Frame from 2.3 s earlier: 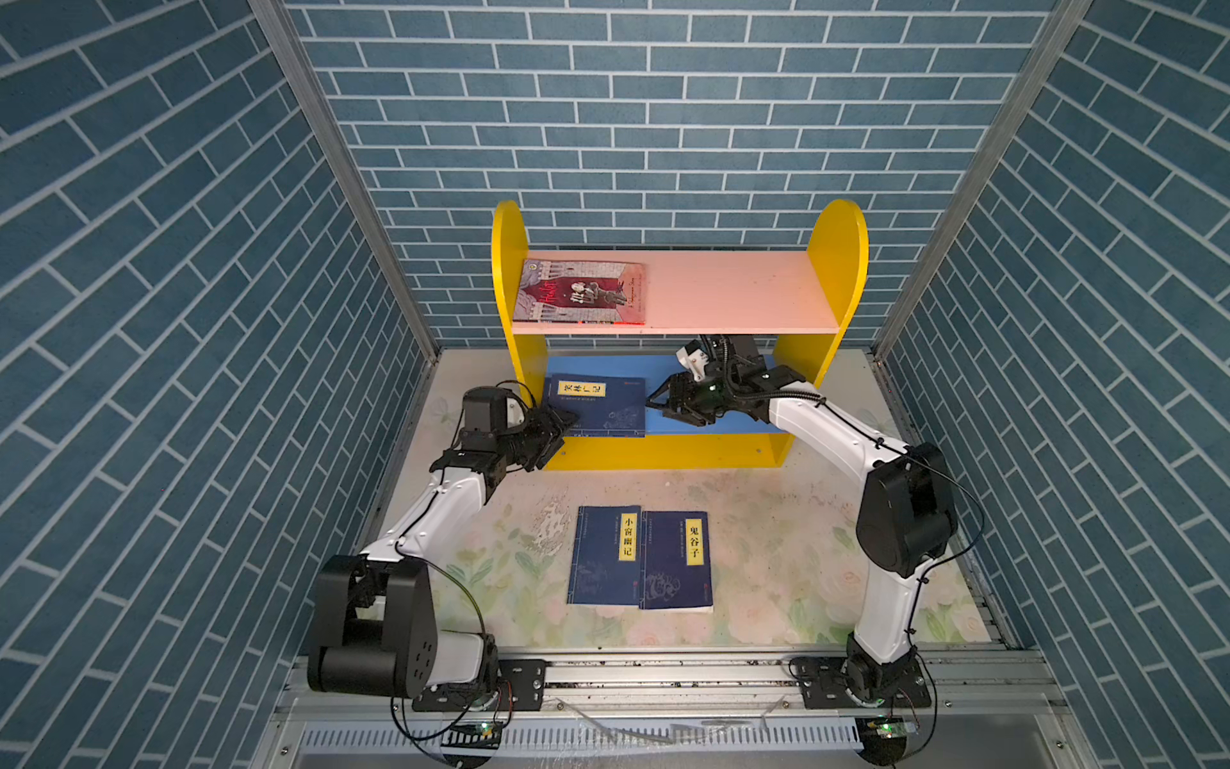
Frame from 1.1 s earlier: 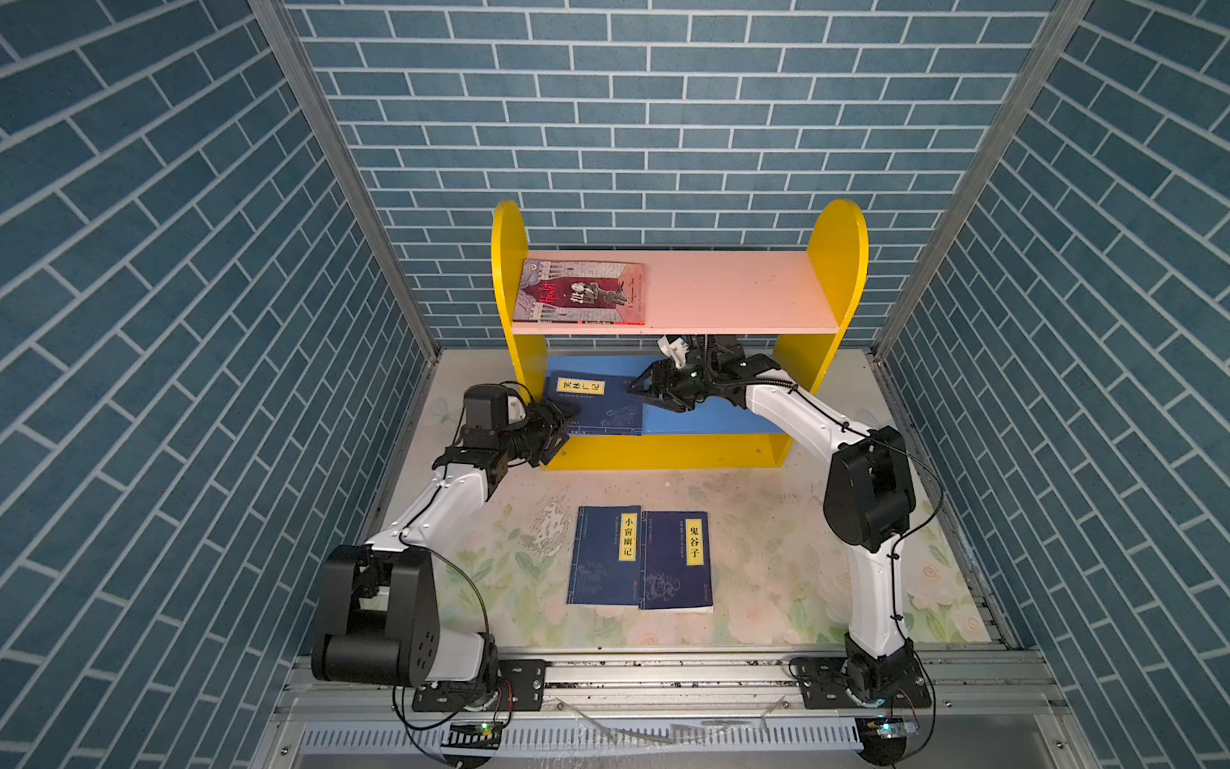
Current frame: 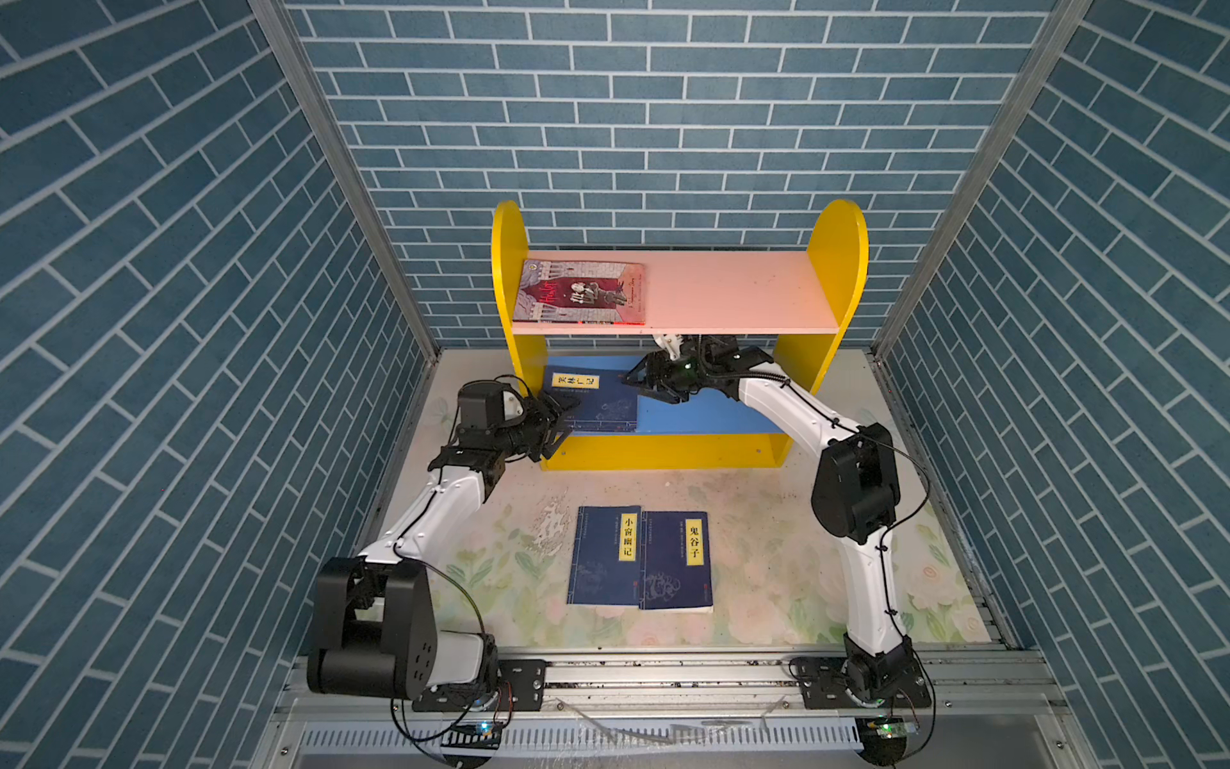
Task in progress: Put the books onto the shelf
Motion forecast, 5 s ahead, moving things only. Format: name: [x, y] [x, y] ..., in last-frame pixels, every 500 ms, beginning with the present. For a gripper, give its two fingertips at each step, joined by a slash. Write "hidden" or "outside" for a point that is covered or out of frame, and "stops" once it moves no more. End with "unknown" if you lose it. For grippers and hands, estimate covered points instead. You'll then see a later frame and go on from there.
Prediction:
blue book with four-character label: [605, 556] [605, 556] [605, 556] [605, 556] [605, 556] [605, 556] [603, 555] [598, 553] [592, 552] [584, 550] [577, 550]
robot's left gripper: [571, 427]/[580, 401] [568, 448]/[581, 424] [555, 518]/[578, 491] [584, 528]/[608, 506] [625, 547]/[650, 535] [648, 548]/[671, 543] [637, 543]/[665, 540] [597, 539]/[629, 534] [638, 552]/[668, 552] stops
robot's right gripper: [621, 381]/[636, 391] [643, 393]/[660, 402] [674, 433]/[693, 443] [715, 486]/[736, 494] [730, 571]/[754, 583] [707, 565]/[728, 577] [701, 565]/[722, 578] [691, 564]/[712, 577] [680, 558]/[696, 570] [688, 560]/[707, 573] [688, 562]/[709, 574]

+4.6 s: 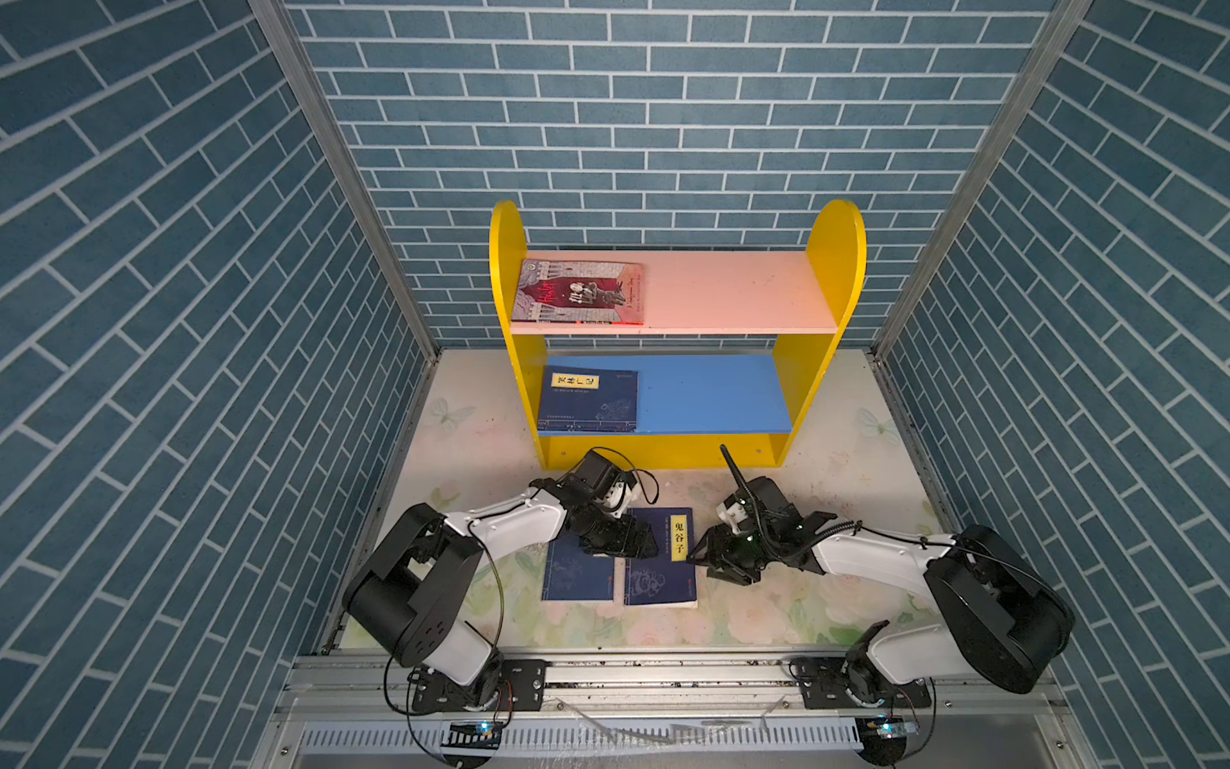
navy book with three-character label: [661, 556] [667, 557] [665, 553] [666, 546] [669, 545] [670, 541] [671, 518] [661, 462] [653, 423] [652, 412] [650, 411]
robot's left gripper: [621, 549]/[656, 553] [631, 551]/[665, 554] [642, 552]/[669, 547] [647, 542]/[661, 537] [653, 549]/[665, 544] [656, 547]/[658, 546] [652, 529]/[654, 530] [641, 462]/[643, 461] [638, 429]/[639, 426] stops
robot's right gripper: [689, 561]/[708, 573] [687, 562]/[707, 575] [680, 559]/[698, 572] [679, 557]/[696, 570] [680, 556]/[696, 568] [692, 555]/[711, 568] [721, 536]/[738, 550] [717, 497]/[727, 512] [686, 477]/[694, 491] [667, 457]/[673, 471] [661, 444]/[664, 458]

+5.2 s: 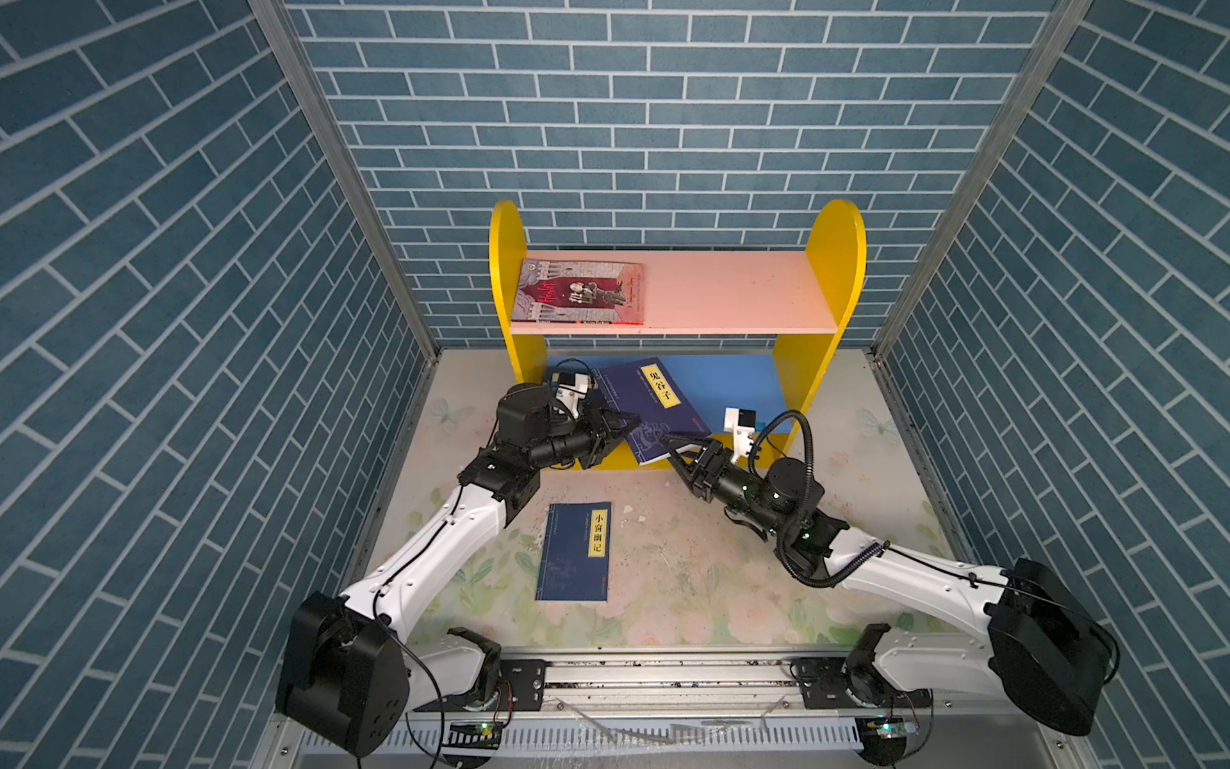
navy book with three-character label: [650, 411] [644, 419] [653, 417] [633, 416] [619, 418] [617, 408] [617, 399] [616, 398] [615, 397] [612, 393] [596, 397]
robot's left gripper: [637, 421]/[638, 419] [630, 431]/[631, 428] [615, 450]/[625, 431] [614, 459]/[626, 439] [612, 444]/[616, 435] [610, 436]/[611, 433] [612, 411]/[613, 408] [612, 412]/[613, 409] [610, 415]/[612, 411] [594, 435]/[601, 414] [578, 442]/[585, 419]
robot's right gripper: [663, 438]/[666, 451] [664, 438]/[665, 442] [670, 438]/[670, 440] [657, 432]/[657, 434] [645, 430]/[646, 432] [652, 424]/[654, 440] [647, 435]/[651, 451] [639, 422]/[642, 434] [639, 422]/[639, 423] [644, 409]/[644, 411] [630, 408]/[630, 409]

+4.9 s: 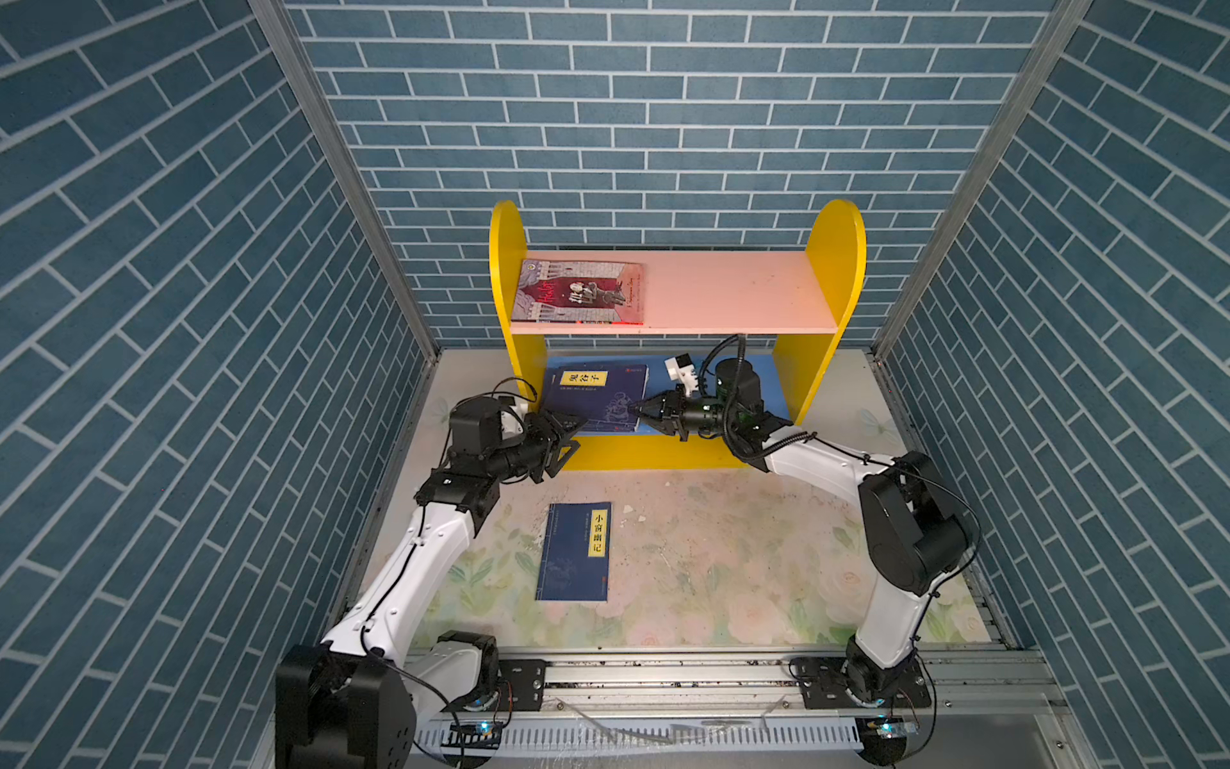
robot's right gripper: [630, 409]/[631, 410] [631, 405]/[632, 406] [635, 395]/[641, 407] [639, 392]/[648, 404] [646, 392]/[656, 403] [647, 396]/[653, 403] [645, 400]/[648, 404] [643, 400]/[646, 403] [645, 401]/[652, 408] [642, 406]/[646, 409] [639, 398]/[641, 400]

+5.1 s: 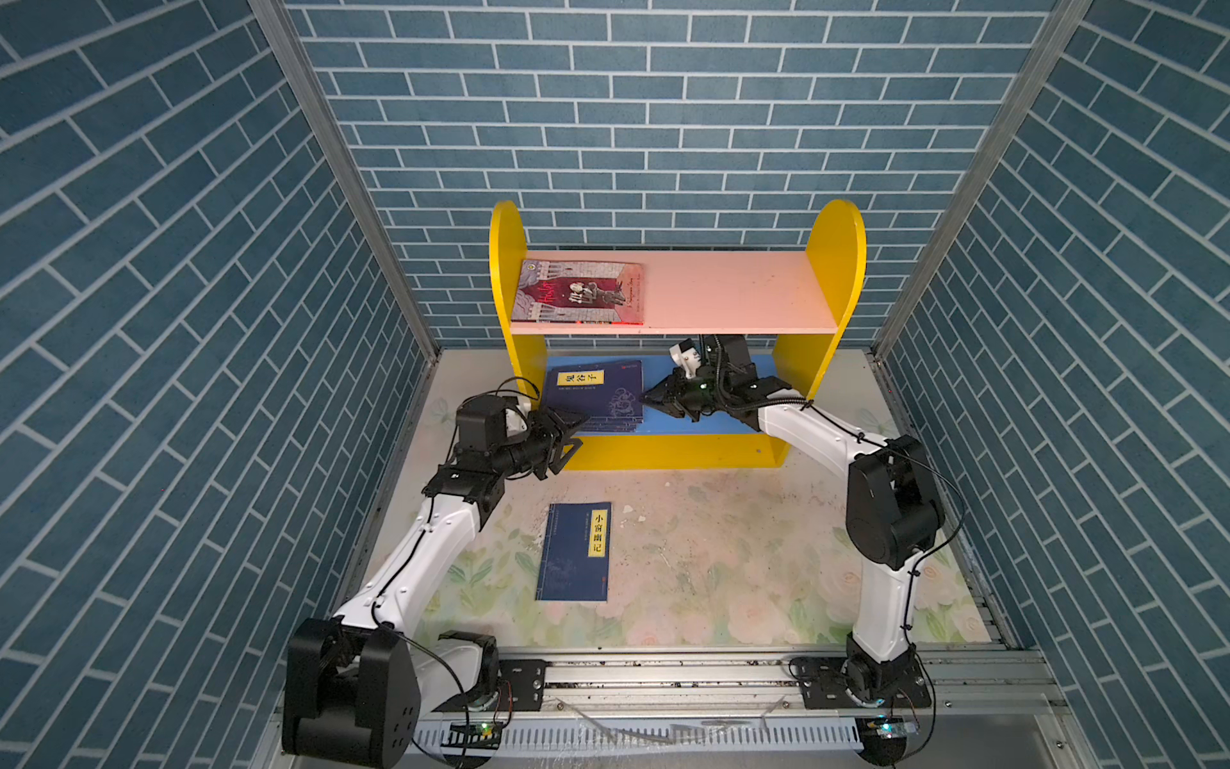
robot's left gripper: [580, 439]/[587, 416] [581, 439]/[587, 416] [581, 439]/[587, 415] [581, 439]/[587, 415] [580, 440]/[587, 416] [545, 471]/[565, 445] [519, 537]/[551, 512] [519, 558]/[553, 535] [529, 557]/[561, 537] [546, 554]/[573, 535] [560, 557]/[583, 539]
robot's right gripper: [639, 398]/[641, 400] [638, 400]/[640, 402] [636, 401]/[638, 403] [633, 400]/[634, 401] [630, 398]/[636, 404] [649, 404]/[663, 414] [676, 458]/[691, 464] [636, 541]/[655, 544] [609, 535]/[628, 539] [604, 543]/[625, 546] [604, 545]/[624, 550]

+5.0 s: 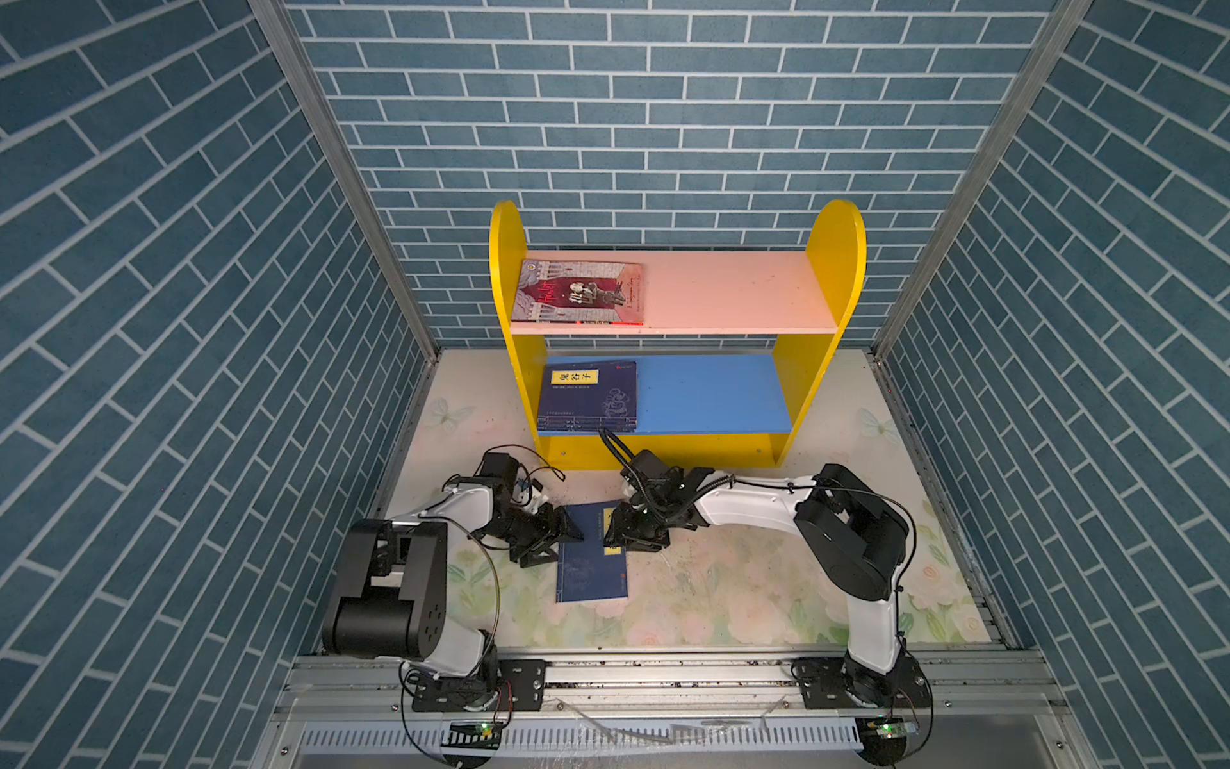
blue book with four-character label: [592, 552] [595, 550] [597, 549] [599, 547] [601, 546] [601, 543] [598, 541] [598, 542] [602, 538] [621, 509] [618, 457]
robot's left gripper: [560, 557]/[583, 539] [567, 553]/[589, 536] [552, 554]/[579, 538] [562, 555]/[588, 536] [571, 553]/[593, 536] [579, 540]/[597, 522] [586, 538]/[599, 522] [584, 542]/[587, 540] [586, 539]/[589, 536] [604, 510]/[605, 509] [598, 440]/[600, 438]
robot's right gripper: [604, 545]/[624, 550] [606, 545]/[627, 549] [610, 546]/[631, 549] [608, 545]/[628, 549] [608, 545]/[628, 549] [608, 543]/[628, 549] [606, 543]/[625, 548] [610, 541]/[630, 546] [629, 527]/[650, 532] [675, 511]/[695, 516] [685, 500]/[701, 509]

